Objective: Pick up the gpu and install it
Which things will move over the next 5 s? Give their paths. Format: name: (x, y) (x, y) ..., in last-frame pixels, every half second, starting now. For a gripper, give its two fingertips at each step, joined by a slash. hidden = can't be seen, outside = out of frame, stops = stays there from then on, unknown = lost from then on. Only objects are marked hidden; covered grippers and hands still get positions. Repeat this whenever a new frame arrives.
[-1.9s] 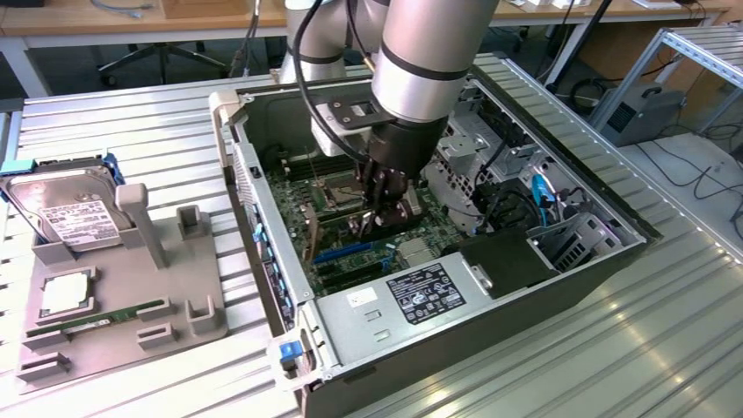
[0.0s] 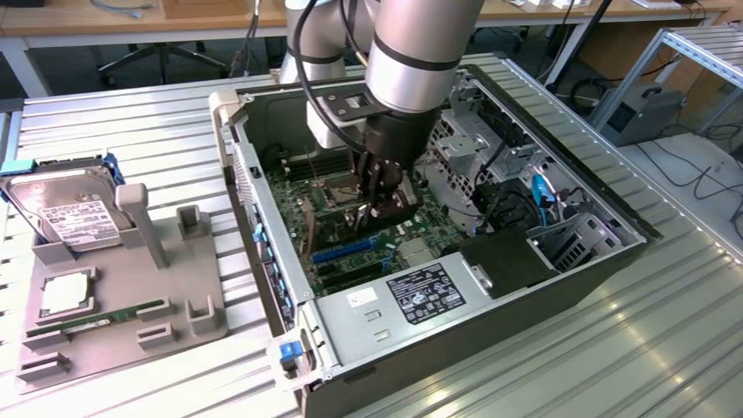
graphics card: (362, 222) (359, 221) (355, 221) (351, 221) (347, 223) (343, 226) (342, 227) stops
gripper: (364, 209)/(370, 219) (361, 208)/(367, 218) (357, 208)/(363, 219) (353, 209)/(358, 219) (348, 211)/(354, 221) (345, 215)/(350, 225) (343, 217)/(348, 228) (341, 220)/(346, 230) stops

